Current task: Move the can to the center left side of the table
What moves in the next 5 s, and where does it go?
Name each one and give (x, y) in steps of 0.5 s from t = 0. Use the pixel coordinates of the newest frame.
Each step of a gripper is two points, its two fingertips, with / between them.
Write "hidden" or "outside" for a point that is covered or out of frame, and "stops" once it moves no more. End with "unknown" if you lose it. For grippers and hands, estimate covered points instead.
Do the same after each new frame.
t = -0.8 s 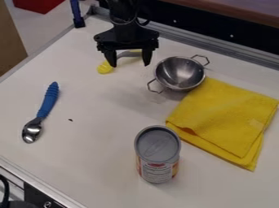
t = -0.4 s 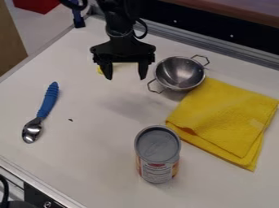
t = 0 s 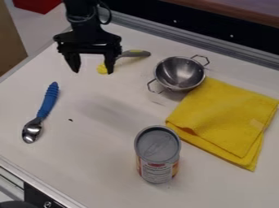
tin can with gray lid: (157, 154) (157, 154) (157, 154) (157, 154) (158, 153) (148, 144) (127, 123) (110, 105) (94, 87) (86, 81) (84, 80)
black robot gripper: (76, 73)/(110, 74) (66, 95)/(102, 97) (71, 127)/(113, 124) (116, 165)/(160, 153) (154, 182)/(195, 168) (145, 169)/(181, 154) (118, 144)/(153, 132) (98, 123)/(132, 114) (82, 102)/(114, 95) (78, 98)/(110, 93) (106, 106)/(142, 106)

